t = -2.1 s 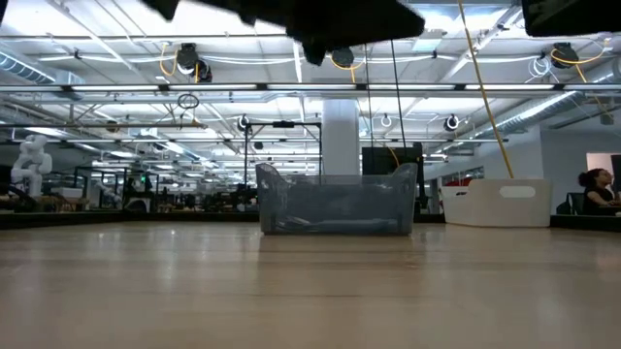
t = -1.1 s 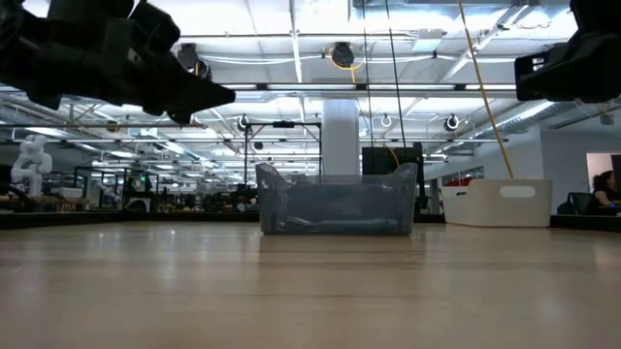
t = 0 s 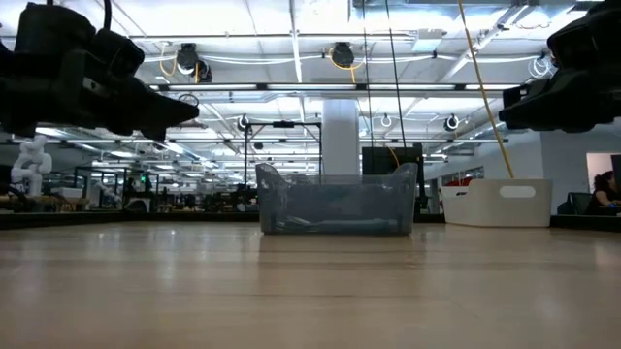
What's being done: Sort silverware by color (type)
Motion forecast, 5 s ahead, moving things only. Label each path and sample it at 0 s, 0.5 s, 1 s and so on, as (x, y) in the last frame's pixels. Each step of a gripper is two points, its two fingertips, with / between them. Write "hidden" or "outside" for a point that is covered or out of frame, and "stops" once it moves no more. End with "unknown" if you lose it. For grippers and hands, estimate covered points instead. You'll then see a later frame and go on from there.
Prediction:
robot's left gripper: (197, 110)/(197, 110) (181, 111)/(181, 111) (159, 113)/(159, 113) (147, 115)/(147, 115) (148, 122)/(148, 122) (148, 124)/(148, 124) (144, 112)/(144, 112) (141, 84)/(141, 84) (141, 77)/(141, 77) stops
robot's right gripper: (505, 122)/(505, 122) (498, 127)/(498, 127) (497, 127)/(497, 127) (496, 127)/(496, 127) (495, 112)/(495, 112) (504, 92)/(504, 92) (504, 92)/(504, 92) (503, 91)/(503, 91) (501, 80)/(501, 80) stops

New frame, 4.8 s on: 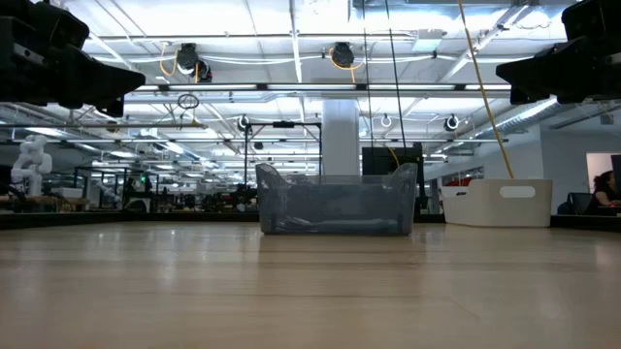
robot's right gripper: (501, 79)/(501, 79) (501, 79)/(501, 79) (502, 86)/(502, 86) (488, 95)/(488, 95) (489, 91)/(489, 91) stops

